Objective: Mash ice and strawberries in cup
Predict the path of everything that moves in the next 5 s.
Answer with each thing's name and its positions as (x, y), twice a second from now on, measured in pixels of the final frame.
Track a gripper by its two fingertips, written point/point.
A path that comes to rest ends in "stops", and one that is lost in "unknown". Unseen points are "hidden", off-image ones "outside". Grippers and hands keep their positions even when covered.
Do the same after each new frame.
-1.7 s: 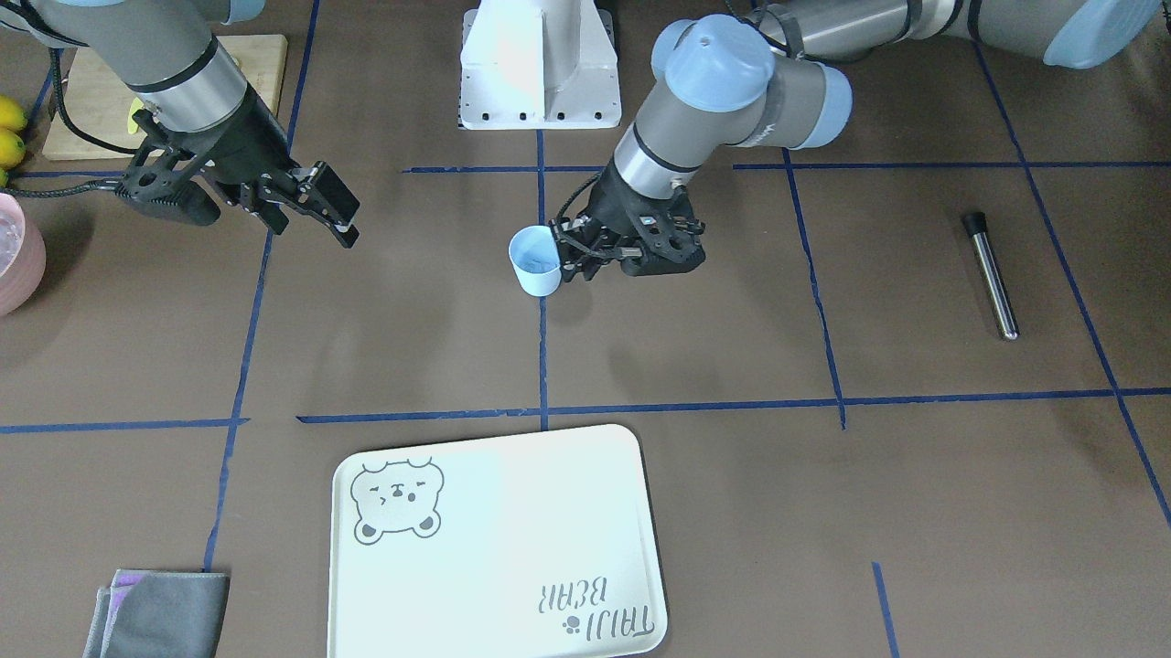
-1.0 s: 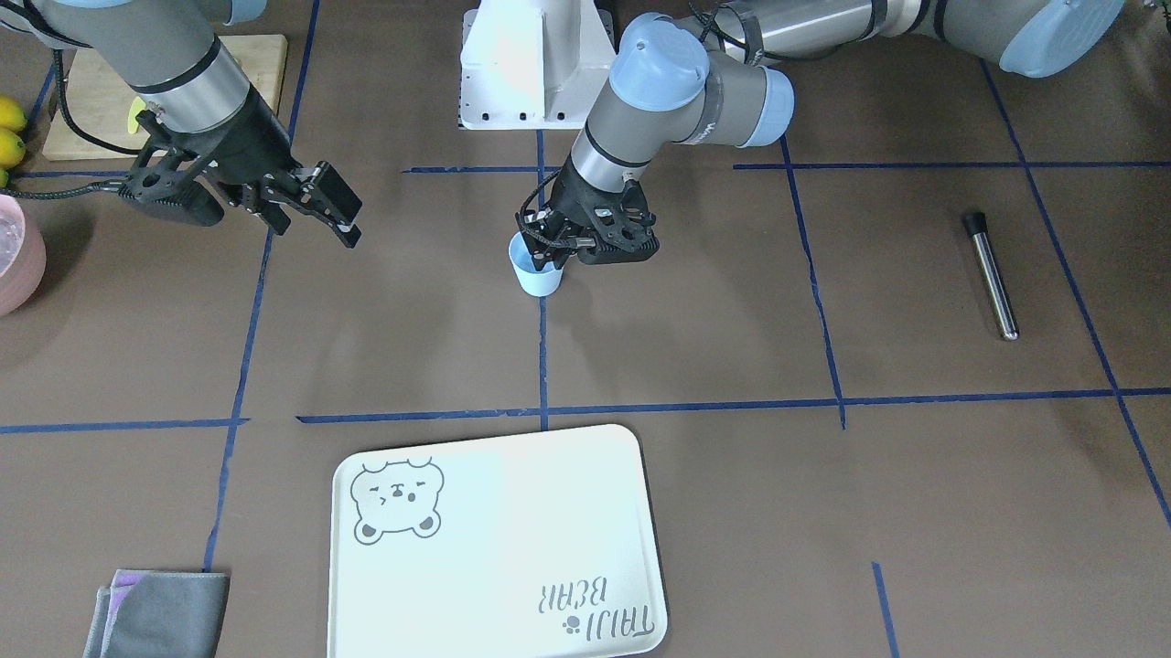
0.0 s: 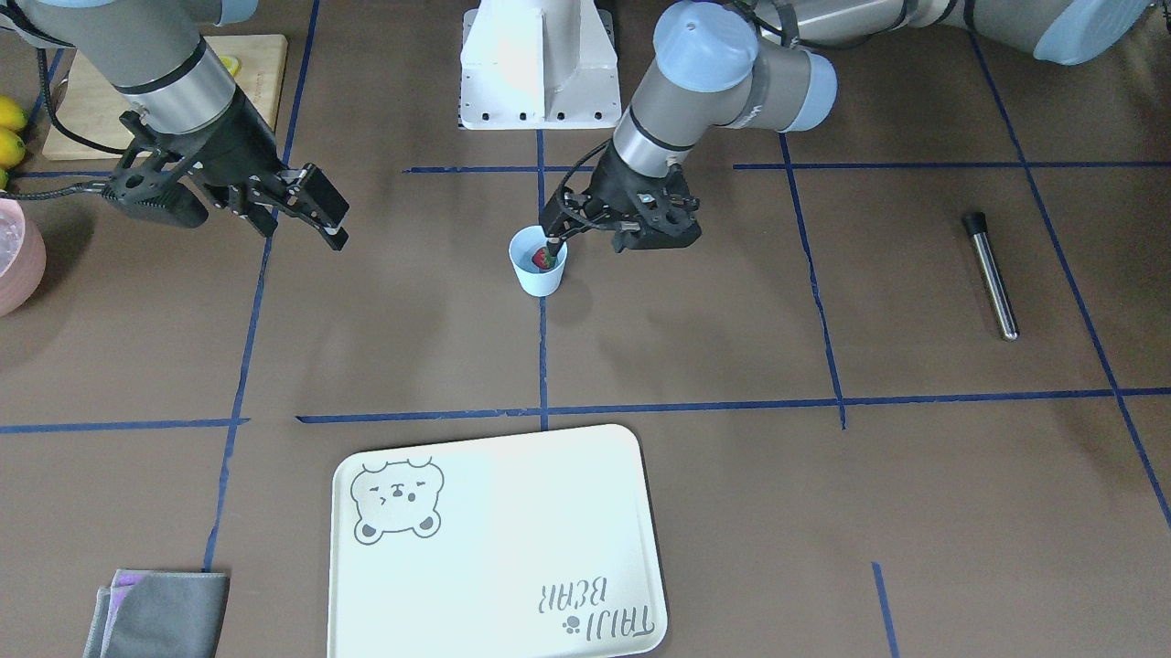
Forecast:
steel muddler with black tip: (990, 274) (990, 274) (990, 274) (990, 274) (990, 274) (990, 274) (990, 274) (990, 274) (988, 273) (973, 267) (922, 252)
robot's left gripper: (609, 249)/(549, 251) (780, 258)/(720, 256) (966, 284)/(900, 276) (1044, 301)/(981, 296) (1049, 305)/(989, 305) (1040, 308)/(984, 309) (1035, 309)/(983, 311) (1032, 310)/(982, 313) (1019, 312)/(981, 313) (1002, 312)/(984, 313) (952, 298)/(935, 295)
robot's right gripper: (340, 245)/(274, 233) (250, 248)/(181, 240) (194, 252)/(123, 246) (186, 252)/(115, 245) (187, 251)/(115, 244) (188, 252)/(116, 245) (188, 252)/(116, 245) (188, 253)/(116, 246) (188, 252)/(116, 246) (189, 249)/(117, 243) (190, 239)/(118, 234)

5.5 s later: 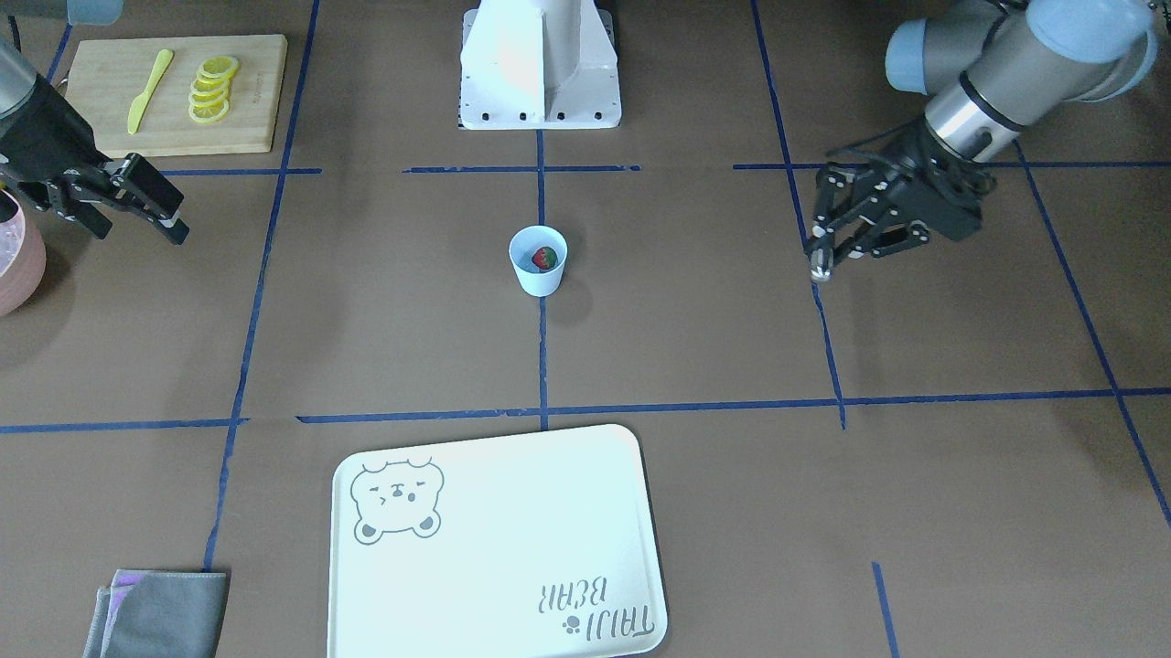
steel muddler with black tip: (823, 225) (644, 190) (550, 179) (514, 186) (514, 195) (517, 205) (521, 216) (526, 222) (528, 214) (524, 186) (604, 210)
robot's left gripper: (828, 265)/(809, 254) (629, 209)/(611, 190) (521, 170)/(504, 151) (496, 181)/(480, 162) (496, 204)/(480, 186) (509, 208)/(494, 190) (508, 206)/(494, 189) (512, 220)/(499, 204) (502, 202)/(489, 184) (492, 172)/(476, 155) (561, 229)/(541, 216)
robot's right gripper: (181, 238)/(110, 233) (162, 241)/(91, 233) (124, 233)/(54, 224) (114, 230)/(44, 222) stops

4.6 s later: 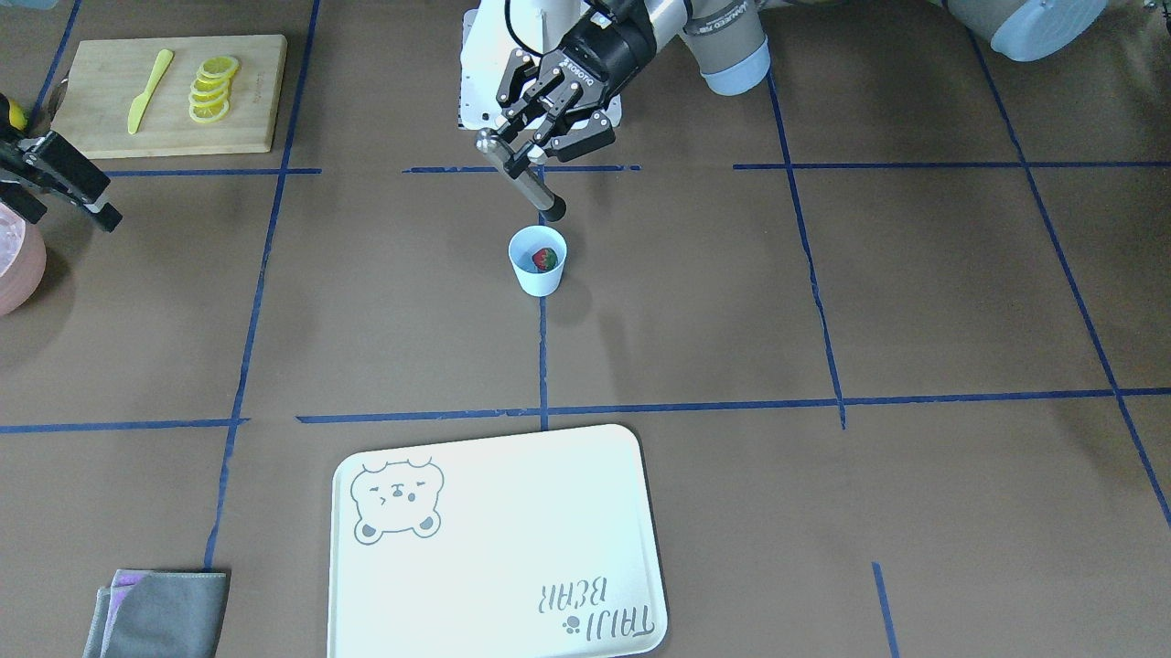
steel muddler with black tip: (523, 177) (639, 224) (754, 271) (884, 283) (998, 261) (1039, 256) (1049, 258) (1052, 262) (1048, 267) stops
robot's left gripper: (504, 175)/(487, 159) (590, 257)/(569, 245) (731, 329)/(707, 321) (908, 325)/(886, 320) (1016, 301)/(995, 300) (1057, 297)/(1037, 298) (1067, 298)/(1047, 299) (1068, 300)/(1049, 302) (1071, 301)/(1048, 303) (1086, 299)/(1038, 302) (1146, 299)/(1093, 297)
robot's right gripper: (112, 225)/(42, 217) (111, 227)/(41, 219) (108, 229)/(38, 220) (75, 241)/(1, 235) (1, 244)/outside outside outside outside outside outside outside

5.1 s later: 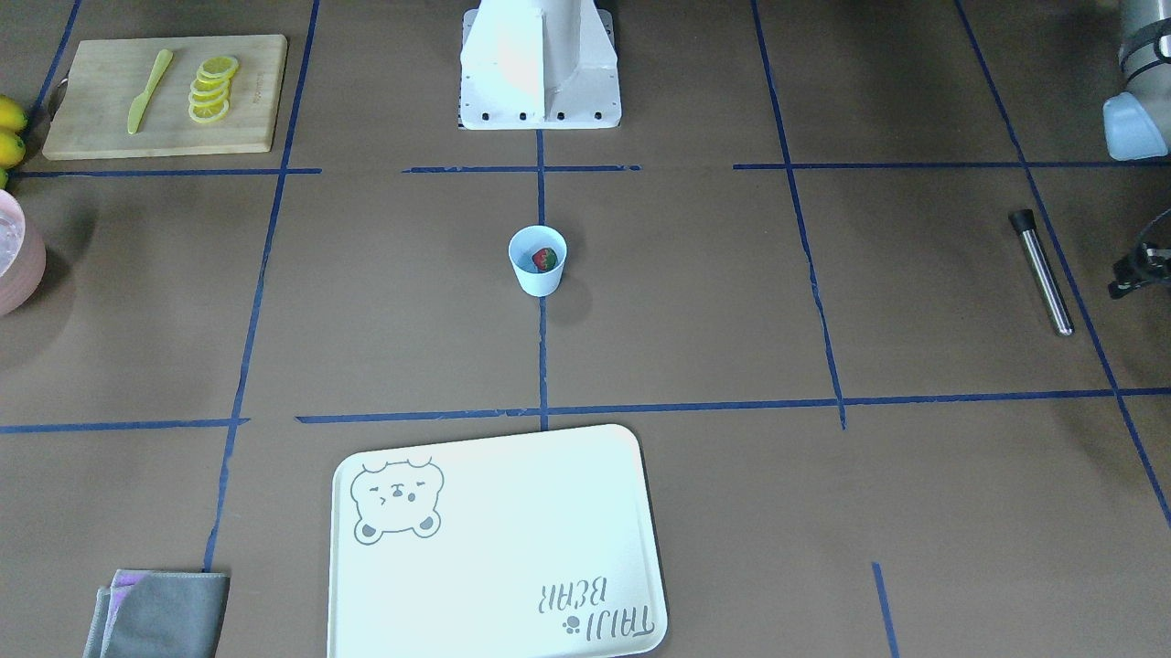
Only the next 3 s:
robot's left gripper: (1162, 297)/(1109, 295) outside outside outside outside outside outside

